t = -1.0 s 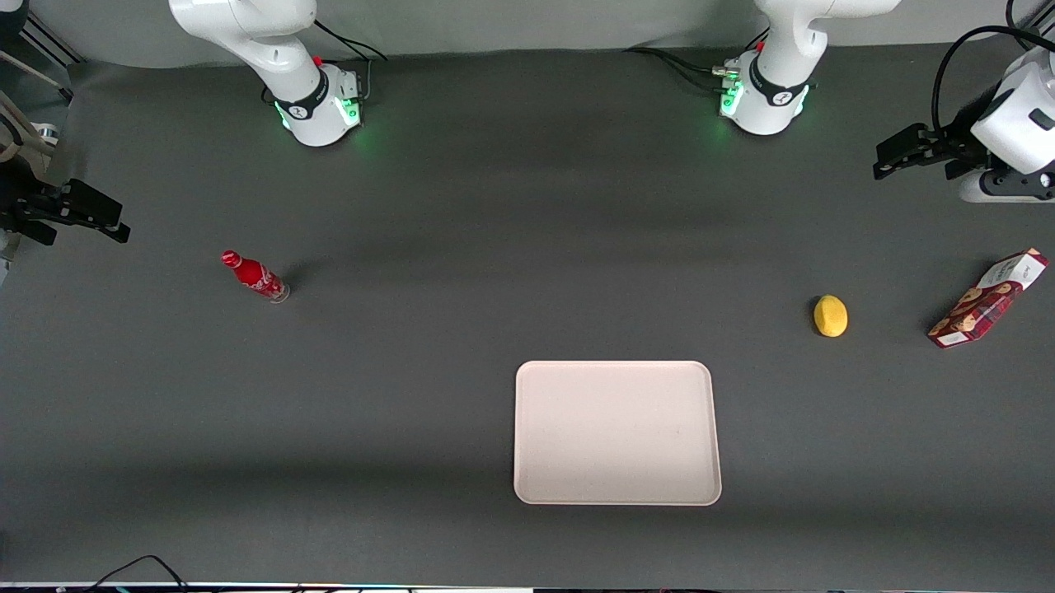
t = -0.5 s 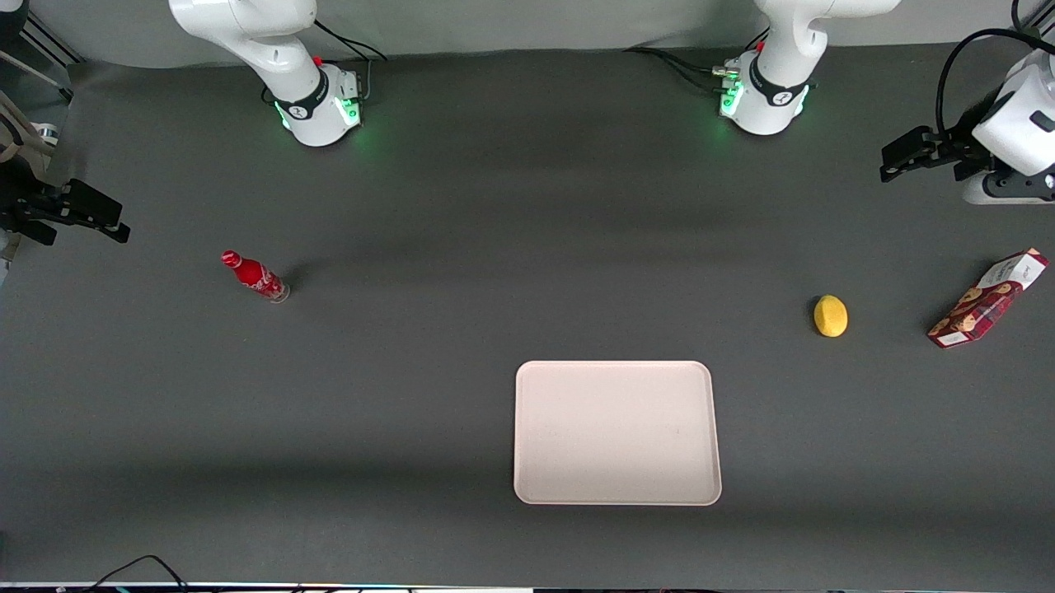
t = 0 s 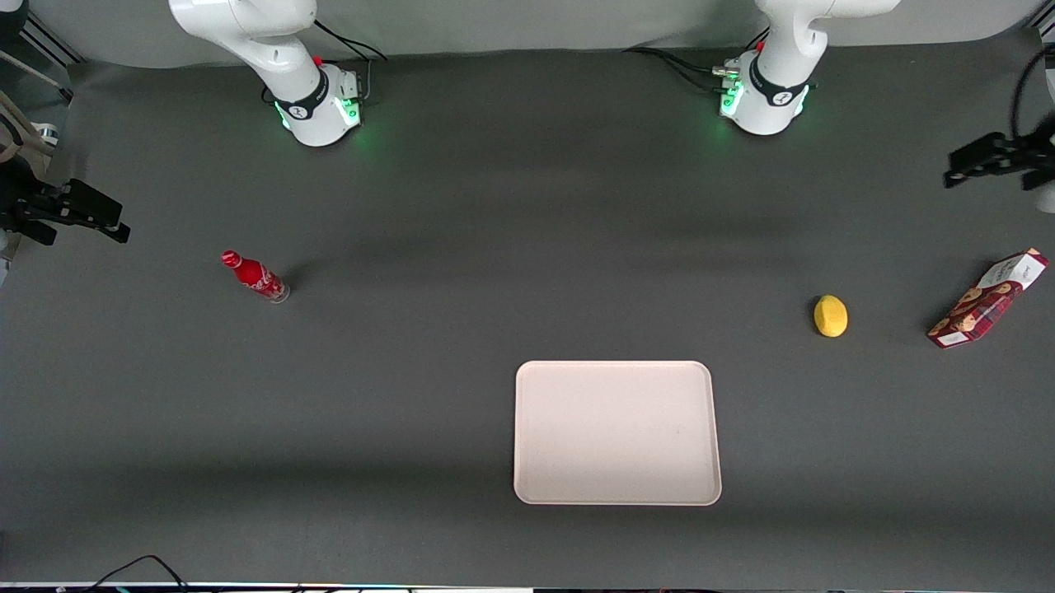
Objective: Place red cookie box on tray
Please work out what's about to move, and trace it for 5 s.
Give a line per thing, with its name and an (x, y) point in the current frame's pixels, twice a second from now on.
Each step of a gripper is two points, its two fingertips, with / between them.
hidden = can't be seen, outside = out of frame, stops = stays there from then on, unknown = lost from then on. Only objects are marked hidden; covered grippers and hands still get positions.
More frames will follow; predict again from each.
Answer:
red cookie box: (987, 298) (987, 298) (987, 298) (987, 298) (990, 299) (1019, 309) (925, 331) (749, 381) (704, 418) (702, 429) (702, 430)
gripper: (947, 183)/(1019, 185) (1035, 221)/outside (1003, 279)/(1049, 309) (969, 288)/(1004, 317) (977, 299)/(984, 304) (1005, 309)/(1012, 313) (911, 332)/(918, 333) (732, 383)/(739, 383) (697, 420)/(703, 420) (688, 428)/(722, 428) (747, 374)/(806, 375)

